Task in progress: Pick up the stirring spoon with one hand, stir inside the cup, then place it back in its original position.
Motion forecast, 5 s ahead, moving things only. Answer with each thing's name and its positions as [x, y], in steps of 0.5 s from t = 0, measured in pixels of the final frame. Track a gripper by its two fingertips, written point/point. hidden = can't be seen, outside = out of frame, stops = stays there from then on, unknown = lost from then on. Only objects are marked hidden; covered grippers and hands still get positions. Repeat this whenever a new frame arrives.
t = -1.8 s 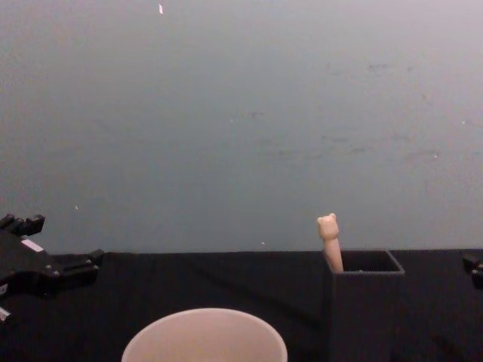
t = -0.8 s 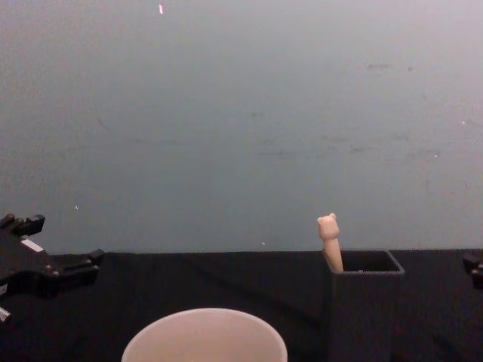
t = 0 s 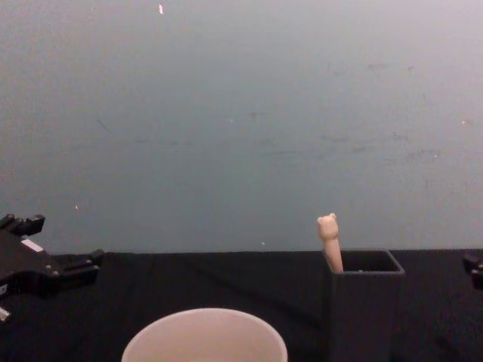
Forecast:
robot's right gripper: [472, 262]/outside [468, 257]/outside [435, 248]/outside [387, 235]/[433, 207] [339, 252]/[380, 221] [314, 249]/[356, 223] [304, 246]/[347, 224] [300, 252]/[343, 229] [301, 252]/[342, 230] [309, 246]/[333, 234] [320, 242]/[328, 238]

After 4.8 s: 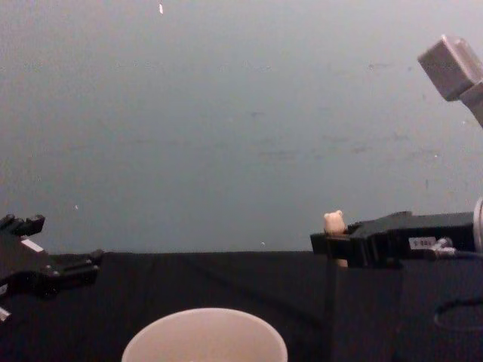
metal spoon with beige bear handle: [346, 286] [344, 272] [345, 251] [353, 200] [347, 158] [299, 165] [248, 216] [222, 270] [215, 298] [224, 305] [238, 308]
robot's right gripper: [317, 243]/[329, 237] [320, 240]/[328, 236] [327, 200]/[335, 196] [343, 144]/[352, 142] [341, 98]/[351, 96] [284, 98]/[294, 95] [231, 158]/[242, 153] [206, 212]/[217, 204] [199, 241]/[211, 232] [204, 250]/[215, 241] [222, 255]/[233, 246]

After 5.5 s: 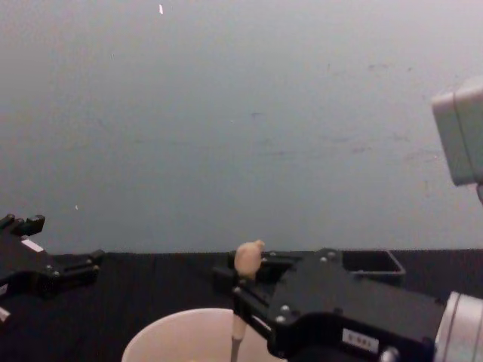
metal spoon with beige bear handle: [238, 331] [213, 350] [201, 333] [217, 315] [231, 323] [226, 351] [203, 343] [208, 323] [235, 315] [237, 334] [219, 347]
robot's right gripper: [221, 274]/[232, 264] [194, 288]/[205, 278] [179, 274]/[190, 265] [202, 256]/[213, 249] [227, 256]/[238, 248] [211, 289]/[222, 279] [179, 284]/[191, 275] [193, 259]/[205, 251] [222, 260]/[233, 253] [228, 268]/[239, 259] [200, 291]/[211, 282]

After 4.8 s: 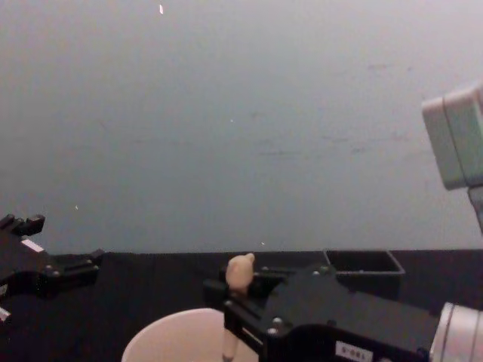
metal spoon with beige bear handle: [229, 351] [204, 340] [213, 308] [226, 282] [239, 257] [262, 216] [318, 171] [363, 152] [379, 179] [373, 224] [368, 274]
robot's right gripper: [212, 288]/[223, 279] [184, 282]/[196, 272] [198, 250]/[210, 243] [226, 252]/[237, 245] [230, 231]/[241, 224] [251, 145]/[262, 141] [313, 94]/[324, 91] [364, 94]/[376, 91] [374, 118]/[386, 114] [362, 166]/[372, 162] [355, 221]/[366, 217]

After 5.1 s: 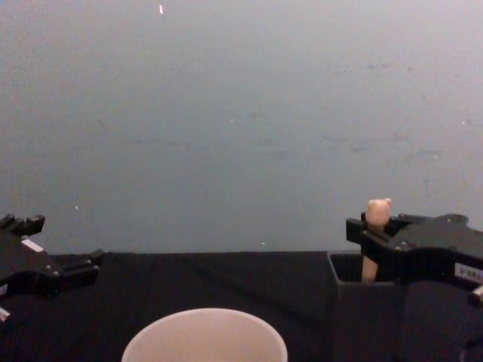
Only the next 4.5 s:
metal spoon with beige bear handle: [368, 281] [368, 286] [338, 286] stops
robot's right gripper: [355, 227]/[365, 222] [354, 232]/[365, 228] [342, 234]/[372, 221] [330, 239]/[384, 215] [373, 173]/[436, 159] [416, 254]/[479, 235] [415, 251]/[479, 232] stops

